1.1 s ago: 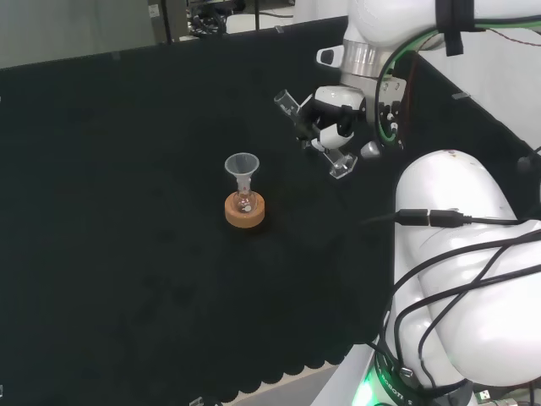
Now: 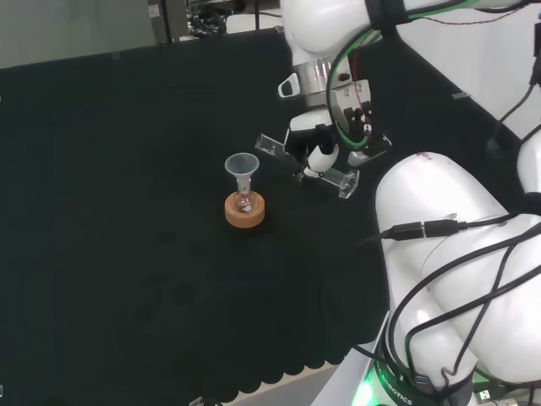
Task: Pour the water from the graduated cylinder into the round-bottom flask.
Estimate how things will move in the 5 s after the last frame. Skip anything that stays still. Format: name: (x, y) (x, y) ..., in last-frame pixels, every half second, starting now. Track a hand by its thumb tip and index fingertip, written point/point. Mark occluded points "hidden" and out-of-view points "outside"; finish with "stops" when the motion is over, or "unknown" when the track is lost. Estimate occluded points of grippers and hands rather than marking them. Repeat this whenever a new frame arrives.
clear graduated cylinder: (308, 165) (308, 164) (308, 163) (308, 162) (309, 161) (309, 159) (307, 158) (304, 160) (303, 156) stops
robot's hand: (306, 178) (305, 182) (307, 179) (306, 177) (309, 175) (314, 172) (313, 170) (307, 174) (312, 168) (310, 168) (302, 170)

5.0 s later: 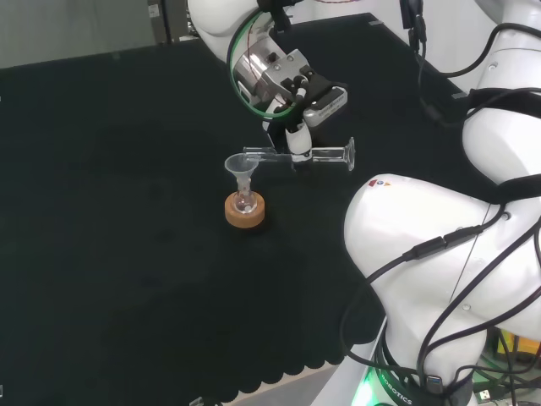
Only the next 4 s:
clear graduated cylinder: (300, 155) (295, 155) (295, 153) (297, 151) (298, 151) (297, 151) (307, 144) (311, 135) (299, 131)
robot hand: (300, 167)/(287, 155) (296, 167)/(282, 155) (296, 166)/(283, 153) (298, 163)/(284, 151) (298, 164)/(285, 151) (298, 164)/(284, 151) (306, 158)/(293, 144) (308, 149)/(297, 134) (293, 145)/(286, 128)

